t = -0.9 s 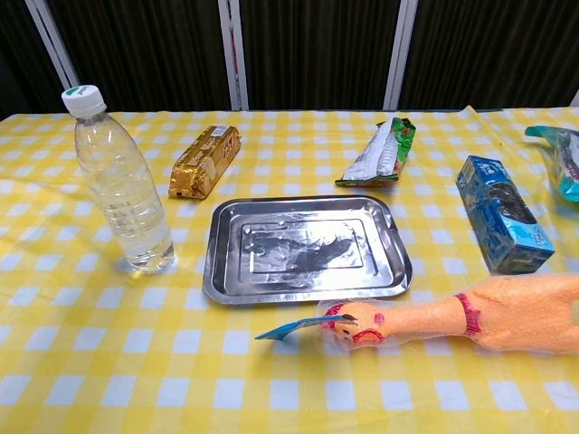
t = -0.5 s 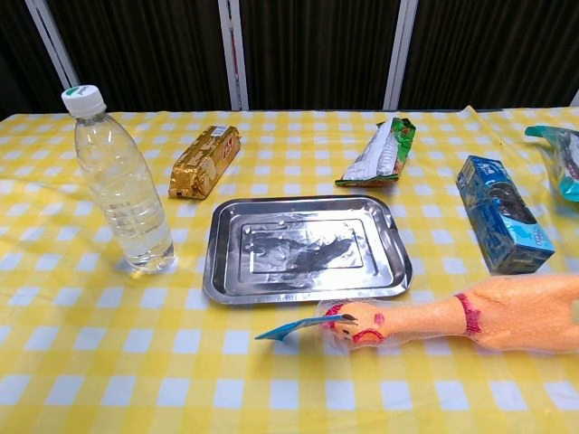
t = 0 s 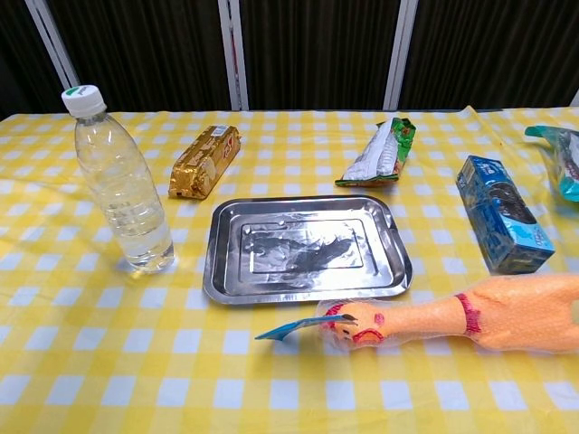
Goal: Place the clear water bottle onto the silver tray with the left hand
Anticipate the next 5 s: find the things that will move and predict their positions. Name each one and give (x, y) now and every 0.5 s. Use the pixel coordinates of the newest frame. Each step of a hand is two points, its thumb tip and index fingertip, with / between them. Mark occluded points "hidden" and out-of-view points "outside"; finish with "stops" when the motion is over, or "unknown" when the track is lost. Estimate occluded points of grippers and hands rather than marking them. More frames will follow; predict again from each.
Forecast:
clear water bottle: (123, 185) (123, 185) (123, 185) (127, 185) (118, 189) (121, 148) (203, 107) (255, 61) (257, 79) (235, 126) (280, 0)
left robot hand: outside outside (73, 217)/(91, 152) (144, 226)/(147, 168) (151, 212)/(159, 186) (160, 172)/(168, 148) (238, 134)/(241, 112) (295, 75)/(295, 54) (297, 87)/(298, 69) (270, 151)/(272, 131) (324, 0)/(321, 0)

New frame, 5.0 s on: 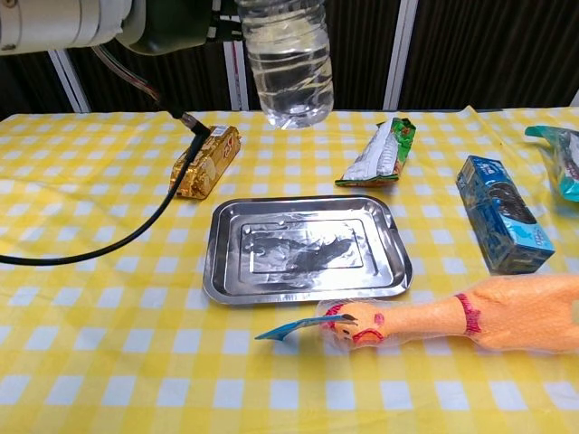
clear water bottle: (280, 0) (231, 98) (276, 117) (259, 95) (178, 95) (132, 94) (177, 111) (244, 115) (281, 154) (287, 169) (286, 174)
left robot hand: (324, 0)/(321, 0) (267, 115)/(269, 102) (312, 141)/(313, 123) (297, 120)/(301, 103) (215, 108)/(222, 93) (172, 107)/(179, 91) (214, 128)/(219, 109) (280, 139)/(276, 119) (314, 178)/(306, 152) (322, 203)/(306, 158) (259, 172)/(245, 114)

